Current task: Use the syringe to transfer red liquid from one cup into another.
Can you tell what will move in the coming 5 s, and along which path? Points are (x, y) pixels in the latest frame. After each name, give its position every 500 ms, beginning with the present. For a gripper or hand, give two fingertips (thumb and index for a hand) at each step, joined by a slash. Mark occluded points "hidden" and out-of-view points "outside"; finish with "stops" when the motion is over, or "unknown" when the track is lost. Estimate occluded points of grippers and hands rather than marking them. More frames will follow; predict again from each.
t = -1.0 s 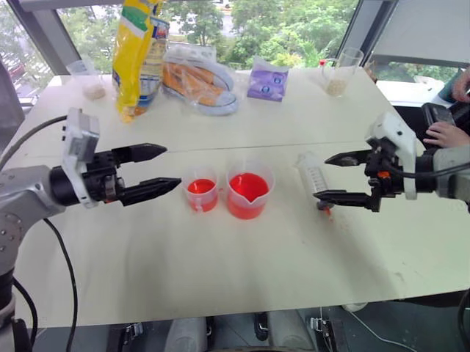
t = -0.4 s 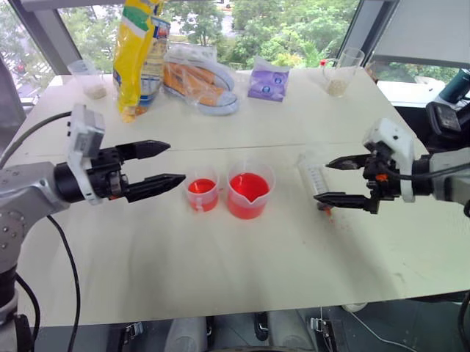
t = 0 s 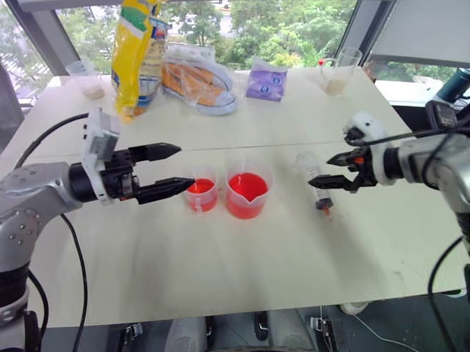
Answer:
clear plastic syringe: (314, 181) (317, 180) (325, 183) (318, 112) (289, 109) (263, 138) (246, 157) (245, 158) (245, 158) (246, 158) (245, 153)
left gripper: (182, 149)/(196, 180) (186, 147)/(202, 177) (184, 147)/(202, 177) (185, 131)/(202, 163) (197, 119)/(213, 151) (213, 108)/(229, 140) (227, 105)/(242, 133) (244, 119)/(252, 132) (246, 122)/(250, 127) (247, 119)/(250, 125) (243, 112)/(249, 123)
right gripper: (326, 162)/(308, 182) (322, 158)/(297, 179) (319, 166)/(305, 177) (312, 93)/(298, 104) (289, 90)/(272, 99) (263, 122)/(245, 133) (248, 142)/(229, 155) stops
human hand: outside outside outside outside outside outside outside (458, 157)/(463, 162) (448, 147)/(449, 154) (453, 149)/(455, 155) (453, 151)/(456, 157)

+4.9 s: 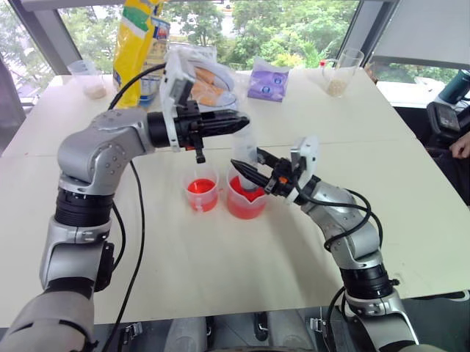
clear plastic syringe: (245, 155) (245, 142) (228, 105) (190, 127) (192, 134) (192, 136) (190, 137) (198, 131) (199, 134) (269, 112) (311, 150)
left gripper: (247, 115)/(250, 121) (228, 102)/(243, 132) (165, 70)/(184, 100) (151, 59)/(172, 86) (178, 70)/(194, 93) (189, 88)/(192, 94) (184, 92)/(189, 98) (182, 95)/(192, 109) (154, 101)/(176, 125) (163, 117)/(183, 145) (177, 129)/(195, 157)
right gripper: (250, 147)/(231, 161) (250, 133)/(229, 148) (233, 95)/(209, 111) (193, 116)/(171, 132) (195, 124)/(174, 141) (196, 127)/(175, 144) (191, 122)/(171, 138) (198, 113)/(177, 129) (201, 116)/(179, 130) (269, 95)/(253, 105) (310, 136)/(296, 143)

